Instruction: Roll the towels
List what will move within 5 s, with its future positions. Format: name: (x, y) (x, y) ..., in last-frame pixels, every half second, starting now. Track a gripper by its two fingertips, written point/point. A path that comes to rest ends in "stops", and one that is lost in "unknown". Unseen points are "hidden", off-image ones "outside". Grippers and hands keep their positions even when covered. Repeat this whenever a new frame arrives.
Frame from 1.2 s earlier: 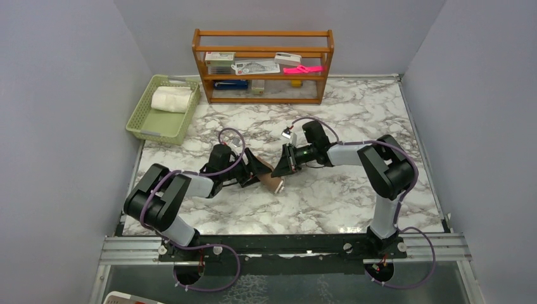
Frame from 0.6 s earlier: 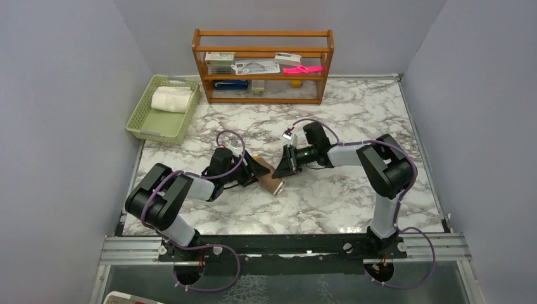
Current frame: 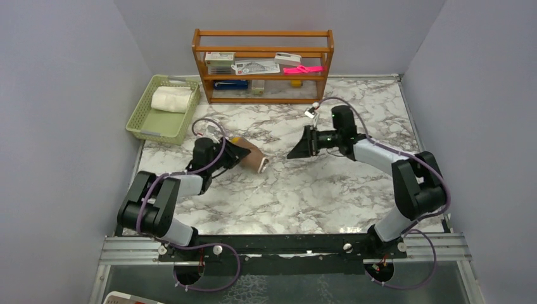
brown rolled towel: (250, 155) (197, 115) (161, 111) (164, 107) (170, 116) (174, 107) (174, 108) (174, 108) (174, 108) hidden (173, 107)
robot's left gripper: (247, 153)/(249, 150) (169, 98)/(171, 95) (155, 112)/(157, 108) (166, 106)/(168, 102) (169, 121)/(170, 117) (173, 112)/(174, 108) (176, 114)/(183, 96) (164, 97)/(176, 79) (162, 96)/(181, 82) (206, 132)/(228, 132) (201, 130)/(224, 131)
robot's right gripper: (287, 157)/(289, 156) (295, 158)/(297, 157) (295, 159)/(296, 158) (295, 159)/(296, 158) (295, 160)/(296, 159) (295, 162)/(296, 161) (295, 162)/(297, 161) (294, 164)/(299, 162) (297, 141)/(311, 140) (312, 129)/(332, 128) (315, 132)/(337, 129)

